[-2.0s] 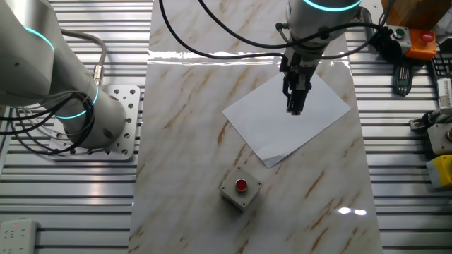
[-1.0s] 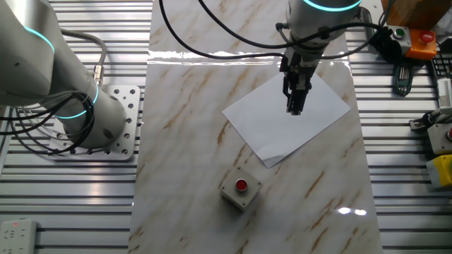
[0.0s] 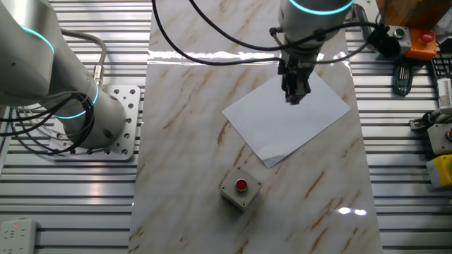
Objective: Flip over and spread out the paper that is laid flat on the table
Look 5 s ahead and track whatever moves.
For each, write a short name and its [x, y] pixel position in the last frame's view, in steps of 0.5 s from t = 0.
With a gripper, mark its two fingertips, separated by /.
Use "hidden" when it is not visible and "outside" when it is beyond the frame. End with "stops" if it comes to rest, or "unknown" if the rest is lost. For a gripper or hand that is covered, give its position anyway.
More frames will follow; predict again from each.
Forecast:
gripper: [286, 81]/[290, 101] [287, 90]/[287, 93] [286, 90]/[286, 92] [287, 90]/[287, 92] [286, 90]/[287, 92] [287, 90]/[287, 92] [290, 96]/[290, 96] [289, 96]/[289, 96] [294, 110]/[294, 110] [294, 115]/[294, 115] [290, 127]/[290, 127]

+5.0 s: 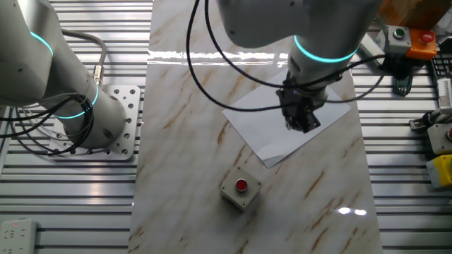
gripper: [290, 128]/[290, 128] [290, 140]/[290, 140] [290, 144]/[290, 144] [295, 150]/[295, 150] [297, 150]/[297, 150] [297, 151]/[297, 151] [293, 152]/[293, 152] [292, 152]/[292, 152] [288, 150]/[292, 156] stops

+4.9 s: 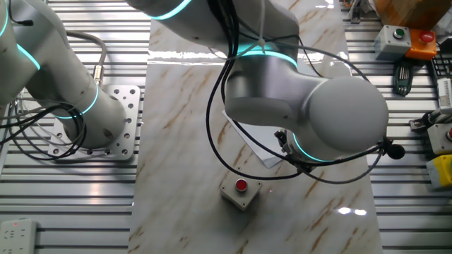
gripper: [287, 151]/[292, 157] [286, 149]/[294, 158] [284, 148]/[293, 160] [282, 148]/[292, 160] [282, 149]/[292, 160] [282, 149]/[292, 160] [282, 149]/[291, 160] stops

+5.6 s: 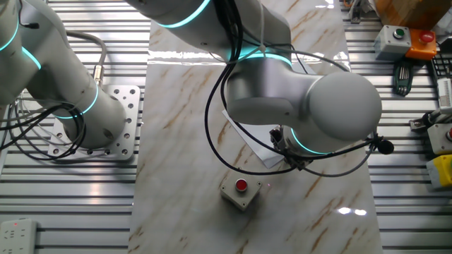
white paper sheet: [285, 111] [285, 111] [284, 109] [285, 110] [286, 111] [287, 113] [288, 115] [290, 116] [294, 118] [297, 121] [302, 119]
gripper: [278, 148]/[287, 160] [280, 151]/[284, 156] [280, 151]/[284, 155] [282, 153]/[282, 153] [286, 148]/[286, 148] [287, 145]/[287, 145] [288, 143]/[288, 143] [290, 138]/[290, 138] [295, 134]/[295, 134] [296, 135]/[296, 135] [300, 134]/[300, 134]

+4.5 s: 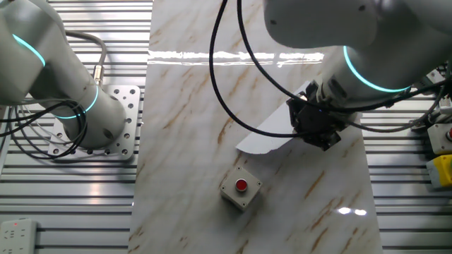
white paper sheet: [297, 121] [302, 119] [303, 121] [305, 123] [307, 125] [308, 123] [306, 120] [302, 119] [299, 119] [295, 117] [292, 114]
gripper: [297, 135]/[297, 135] [302, 133]/[302, 133] [301, 135]/[301, 135] [302, 136]/[302, 136] [300, 134]/[300, 134] [303, 128]/[303, 128] [301, 124]/[301, 124] [296, 117]/[296, 117] [294, 112]/[294, 112] [288, 104]/[288, 104] [290, 98]/[290, 98]

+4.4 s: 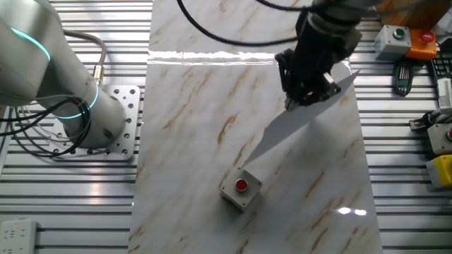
white paper sheet: [296, 118] [293, 114] [290, 111] [287, 109] [286, 110] [285, 110] [285, 107] [286, 99] [285, 95] [283, 95] [283, 99]
gripper: [290, 106]/[290, 106] [289, 100]/[289, 100] [287, 96]/[287, 96] [284, 91]/[284, 91] [283, 92]/[283, 92] [282, 91]/[282, 91] [280, 85]/[280, 85] [280, 76]/[280, 76] [277, 75]/[277, 75] [277, 75]/[277, 75] [275, 78]/[275, 78]

